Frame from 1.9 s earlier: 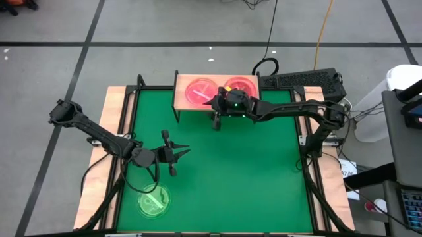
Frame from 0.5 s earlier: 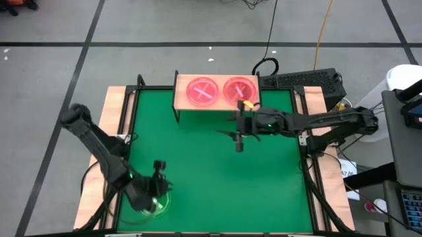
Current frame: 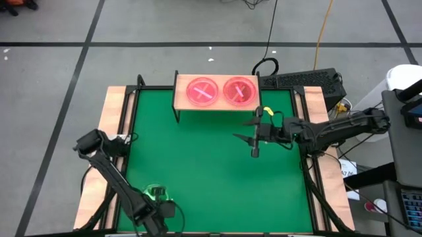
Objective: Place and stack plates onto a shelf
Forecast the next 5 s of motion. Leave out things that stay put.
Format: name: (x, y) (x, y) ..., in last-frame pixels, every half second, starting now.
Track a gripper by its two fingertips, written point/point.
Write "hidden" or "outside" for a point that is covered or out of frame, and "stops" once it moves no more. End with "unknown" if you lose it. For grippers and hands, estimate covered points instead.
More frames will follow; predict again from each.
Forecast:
translucent green plate: (154, 199) (154, 197) (154, 198) (155, 189) (153, 183) (154, 182) (153, 181) (154, 179) (154, 177) (154, 176) (155, 173)
robot's left gripper: (165, 211)/(164, 215) (163, 213)/(163, 217) (163, 214)/(164, 217) (157, 207)/(158, 210) (158, 197)/(158, 199) (155, 200)/(156, 202) (155, 199)/(155, 200) (153, 194)/(154, 199) (152, 193)/(152, 198) (155, 191)/(155, 196) (155, 189)/(155, 193)

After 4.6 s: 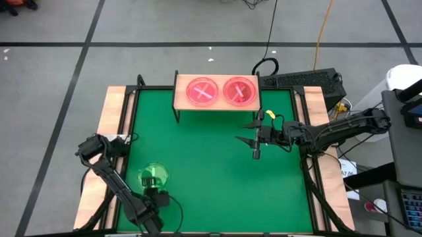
translucent green plate: (154, 176) (155, 172) (156, 167) (157, 166) (157, 165) (157, 165) (158, 161) (165, 145) (186, 107) (203, 88) (205, 88)
robot's left gripper: (155, 192)/(156, 197) (154, 188)/(155, 192) (152, 184)/(152, 188) (155, 184)/(155, 188) (159, 181)/(159, 185) (160, 178)/(160, 182) (160, 178)/(160, 179) (164, 163)/(164, 163) (181, 121)/(181, 121) (202, 98)/(202, 98) (198, 100)/(198, 100)
robot's right gripper: (235, 136)/(236, 127) (235, 136)/(236, 127) (235, 136)/(236, 127) (235, 136)/(236, 127) (235, 136)/(236, 127) (235, 136)/(236, 127) (235, 136)/(236, 128) (247, 131)/(248, 121) (258, 130)/(259, 121) stops

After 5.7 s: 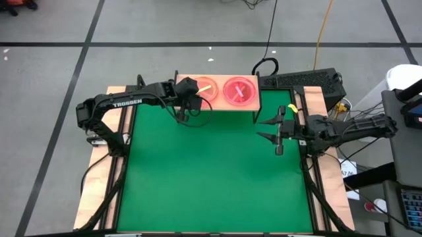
robot's right gripper: (258, 132)/(258, 123) (271, 128)/(272, 119) (278, 121)/(279, 117) (273, 123)/(273, 123) stops

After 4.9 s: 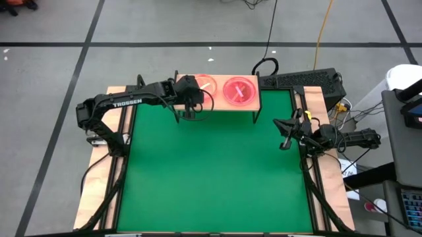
robot's left gripper: (199, 96)/(199, 98) (199, 96)/(199, 100) (199, 86)/(200, 90) (196, 89)/(198, 93) (198, 99)/(198, 103) (165, 110)/(165, 114) (167, 119)/(167, 123) (169, 124)/(169, 128) (170, 127)/(170, 128) (172, 133)/(172, 134) (172, 133)/(172, 134)

